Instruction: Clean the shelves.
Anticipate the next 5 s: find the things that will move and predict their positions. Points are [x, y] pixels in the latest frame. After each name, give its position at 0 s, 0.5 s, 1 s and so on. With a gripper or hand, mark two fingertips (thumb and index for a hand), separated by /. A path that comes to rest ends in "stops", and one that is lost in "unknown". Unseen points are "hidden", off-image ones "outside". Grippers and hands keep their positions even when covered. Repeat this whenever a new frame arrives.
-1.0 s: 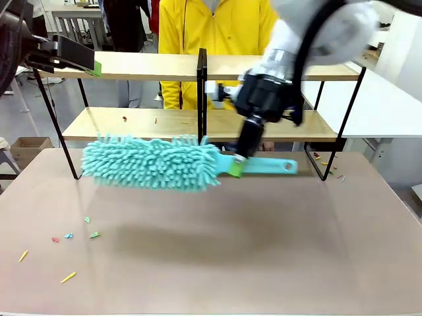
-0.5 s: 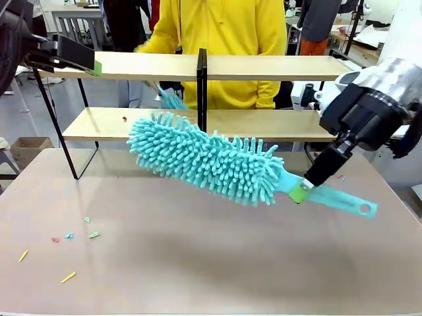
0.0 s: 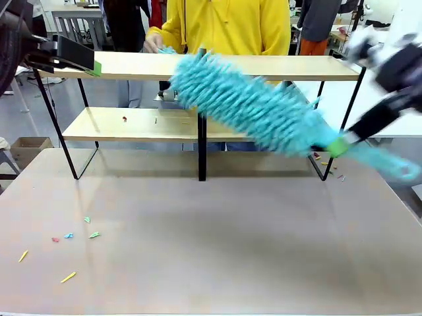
turquoise microfiber duster: [281, 117] [341, 70] [402, 23] [413, 14] [413, 14] [413, 14] [382, 87] [345, 178] [323, 224] [317, 231] [311, 237]
turquoise microfiber duster: [169, 58] [156, 75] [143, 91] [112, 98] [88, 101] [90, 93] [121, 110] [159, 132] [183, 145] [181, 145] [186, 145]
small red paper scrap: [125, 118] [125, 118] [125, 118] hidden [78, 163] [79, 167] stops
hand on the left: [162, 48]/[156, 53] [161, 52]/[154, 56] [160, 56]/[152, 59] [141, 65]/[133, 68] [129, 72]/[120, 78] [138, 77]/[128, 82] [155, 101]/[146, 105] [173, 129]/[164, 133] [185, 146]/[175, 149] [184, 143]/[175, 146] outside
robot's left gripper: [99, 71]/[56, 66] [99, 71]/[56, 66] [99, 71]/[56, 67] [99, 71]/[56, 67] [99, 71]/[56, 67] [99, 71]/[56, 67] [119, 81]/[89, 82] [41, 145]/[48, 171] [71, 179]/[68, 209] [60, 172]/[59, 204] [60, 173]/[59, 205]
robot's right gripper: [347, 146]/[347, 146] outside outside outside outside outside outside [388, 238]/[390, 240] [392, 243]/[393, 245] [369, 237]/[370, 239] [370, 227]/[374, 241]

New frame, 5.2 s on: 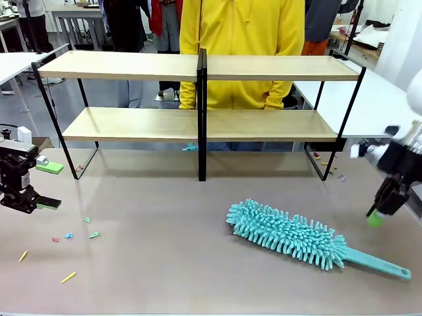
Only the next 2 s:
turquoise microfiber duster: [191, 145] [199, 145] [208, 145] stops
robot's right gripper: [374, 217]/[374, 223] [380, 171]/[374, 172] [358, 172]/[354, 149] [363, 173]/[364, 155] [364, 173]/[365, 155]

